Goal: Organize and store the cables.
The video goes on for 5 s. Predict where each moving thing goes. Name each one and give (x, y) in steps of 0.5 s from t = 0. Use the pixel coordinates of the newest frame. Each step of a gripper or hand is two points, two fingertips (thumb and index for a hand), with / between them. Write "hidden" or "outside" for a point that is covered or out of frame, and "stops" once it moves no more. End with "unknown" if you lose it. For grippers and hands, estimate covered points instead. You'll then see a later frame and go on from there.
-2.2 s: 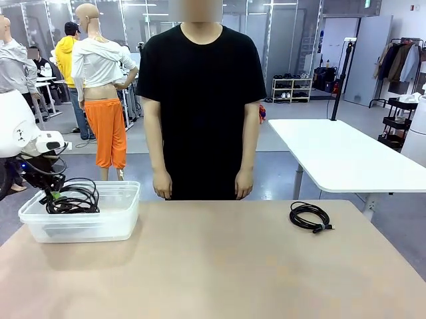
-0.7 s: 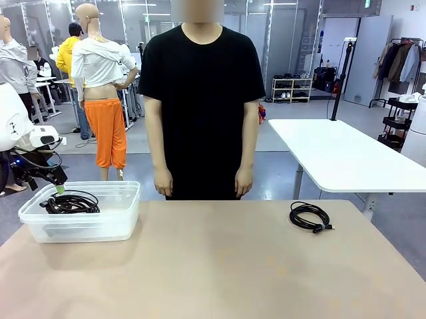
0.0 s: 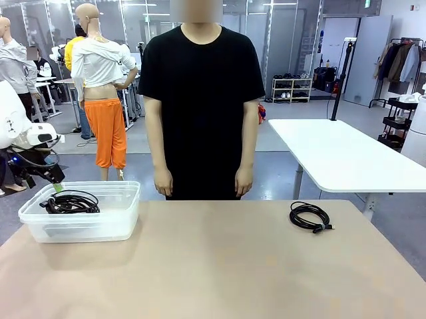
robot's left gripper: (55, 190)/(32, 186) outside outside outside stops
robot's right gripper: outside outside outside outside outside (394, 182)/(388, 195) (355, 179)/(346, 188) (352, 180)/(342, 190) (347, 182)/(343, 196) (325, 187)/(342, 205) (320, 201)/(339, 216)

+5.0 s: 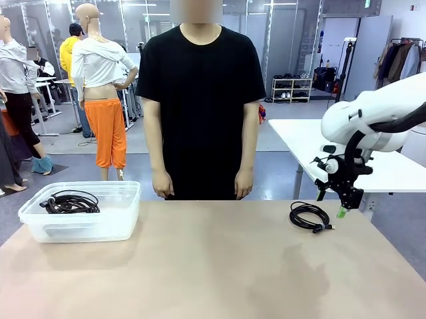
coiled black cable: (310, 217) (310, 217) (310, 217) (311, 218) (313, 215) (302, 200) (270, 199) (237, 198) (220, 203) (213, 221) (213, 232)
hand on the left: (174, 195)/(167, 197) (173, 195)/(167, 197) (173, 195)/(167, 197) (171, 195)/(167, 198) (168, 195)/(163, 198) (162, 195)/(158, 198) (164, 195)/(160, 197) (166, 194)/(162, 196) (170, 193)/(165, 196) (174, 193)/(168, 195) (177, 193)/(173, 196)
hand on the right: (235, 194)/(238, 199) (235, 193)/(237, 198) (234, 192)/(236, 198) (233, 191)/(235, 196) (230, 191)/(232, 196) (226, 193)/(229, 198) (229, 193)/(231, 198) (231, 193)/(234, 198) (235, 194)/(237, 199) (238, 194)/(240, 199) (240, 194)/(241, 199)
robot's right gripper: (320, 201)/(339, 216) (319, 215)/(335, 231) (318, 222)/(333, 236) (319, 226)/(329, 236) (323, 229)/(326, 232) (319, 204)/(322, 207) (307, 194)/(311, 196) (251, 204)/(253, 207) (226, 212)/(228, 215) (217, 234)/(218, 238) (216, 246)/(217, 249)

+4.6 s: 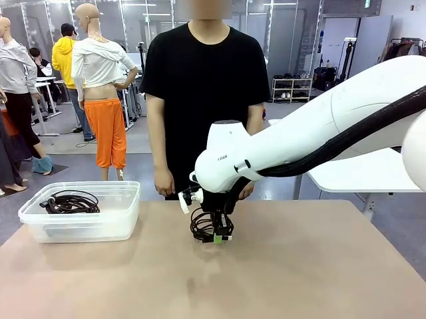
coiled black cable: (212, 225) (213, 233) stops
robot's left gripper: outside outside outside outside (9, 213)/outside (85, 203)/(62, 189) (166, 208)/(138, 191) (185, 215)/(157, 198) (186, 215)/(157, 198) (207, 218)/(182, 198) (230, 228)/(209, 208)
robot's right gripper: (216, 238)/(217, 241) (216, 246)/(217, 250) (214, 233)/(217, 249) (218, 225)/(222, 243) (252, 204)/(255, 222) (338, 198)/(341, 219) (420, 214)/(424, 237) outside outside stops

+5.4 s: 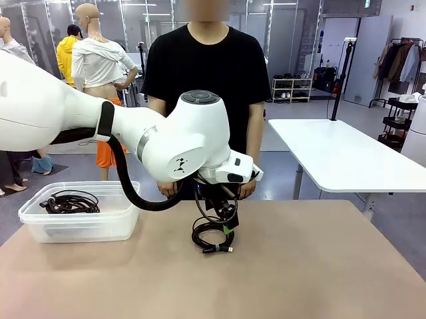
coiled black cable: (213, 235) (213, 235) (213, 235) (213, 235) (213, 235) (213, 235) (214, 237) (211, 217) (202, 187) (200, 186) (169, 173)
robot's left gripper: (228, 229)/(210, 208) (224, 229)/(220, 204) (223, 235)/(221, 211) (218, 250)/(217, 229) (222, 255)/(219, 237) (221, 252)/(220, 247) (218, 253)/(218, 249) (216, 232)/(216, 229) (203, 204)/(203, 200) (203, 205)/(203, 201) (171, 180)/(172, 177)

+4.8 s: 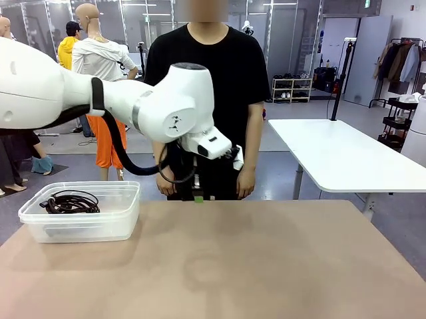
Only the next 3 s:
coiled black cable: (198, 182) (125, 159) (112, 174) (99, 188) (87, 203) (89, 204) (92, 206)
robot's left gripper: (197, 197)/(197, 194) (119, 175)/(122, 172) (68, 200)/(70, 196) (62, 208)/(66, 202) (59, 210)/(70, 194) (57, 210)/(69, 192) (56, 210)/(67, 191)

